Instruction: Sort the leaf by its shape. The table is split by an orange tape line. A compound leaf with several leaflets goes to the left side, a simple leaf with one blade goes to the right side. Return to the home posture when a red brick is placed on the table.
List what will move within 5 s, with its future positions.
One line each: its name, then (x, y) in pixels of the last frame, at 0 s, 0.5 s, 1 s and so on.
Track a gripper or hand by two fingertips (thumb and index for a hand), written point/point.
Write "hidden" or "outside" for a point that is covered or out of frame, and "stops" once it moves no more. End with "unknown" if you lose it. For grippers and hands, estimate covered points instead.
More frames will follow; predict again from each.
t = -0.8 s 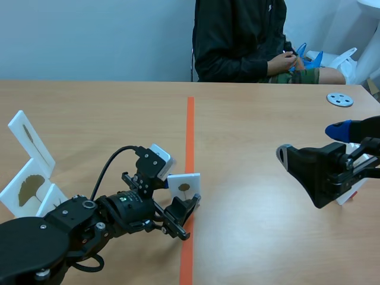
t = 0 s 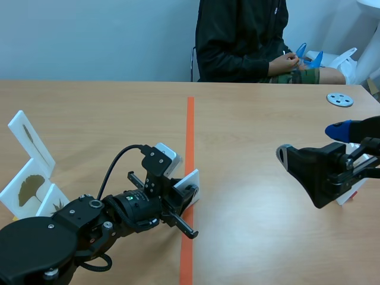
white card with round stalked leaf: (185, 191) (177, 189) (150, 198) (107, 205) (85, 216) (85, 223) (86, 223) (86, 223) (87, 223) (87, 224) hidden
red and green toy brick stack: hidden (299, 49) (303, 59) (304, 57) (304, 58) (304, 58) (304, 58) (304, 58) (305, 58) (304, 58) (302, 55)
hand on the left: (294, 53)/(298, 58) (293, 49)/(303, 58) (297, 56)/(303, 69) (298, 56)/(306, 69) (297, 58)/(306, 69) (298, 58)/(306, 70) (298, 58)/(306, 70) (298, 58)/(306, 70) (298, 58)/(306, 70) (298, 57)/(306, 69) (296, 53)/(307, 64)
hand on the right: (299, 62)/(300, 69) (296, 43)/(300, 54) (305, 53)/(304, 67) (317, 47)/(307, 66) (316, 43)/(307, 66) (310, 44)/(308, 65) (309, 46)/(308, 65) (308, 47)/(308, 65) (308, 48)/(308, 65) (307, 47)/(308, 65) (302, 44)/(306, 61)
robot's left gripper: (192, 186)/(192, 186) (183, 184)/(183, 184) (170, 175)/(171, 176) (101, 190)/(101, 191) (90, 207)/(90, 207) (92, 216)/(92, 216) (90, 214)/(92, 214) (89, 215)/(92, 215) (82, 214)/(101, 214) (80, 180)/(100, 181) (79, 140)/(111, 154)

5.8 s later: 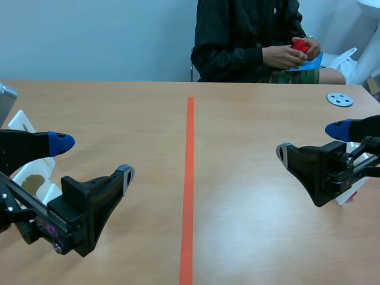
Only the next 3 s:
red and green toy brick stack: (299, 51) (269, 50) (201, 144) (187, 184) stops
hand on the left: (294, 46)/(307, 56) (263, 45)/(275, 57) (202, 123)/(180, 146) (199, 166)/(167, 181) (233, 121)/(212, 132) (285, 54)/(289, 58) (290, 53)/(298, 58)
hand on the right: (293, 39)/(304, 56) (298, 49)/(312, 55) (292, 65)/(302, 69) (292, 66)/(302, 71) (291, 67)/(301, 70) (290, 63)/(296, 68) (289, 54)/(286, 69)
robot's left gripper: (70, 143)/(123, 166) (70, 144)/(123, 167) (70, 144)/(123, 167) (70, 144)/(123, 167) (70, 144)/(123, 167) (70, 144)/(123, 167) (68, 157)/(120, 179)
robot's right gripper: (282, 152)/(325, 133) (281, 148)/(324, 131) (281, 149)/(324, 132) (281, 148)/(324, 131) (280, 151)/(323, 133) (267, 164)/(309, 143) (267, 164)/(309, 142)

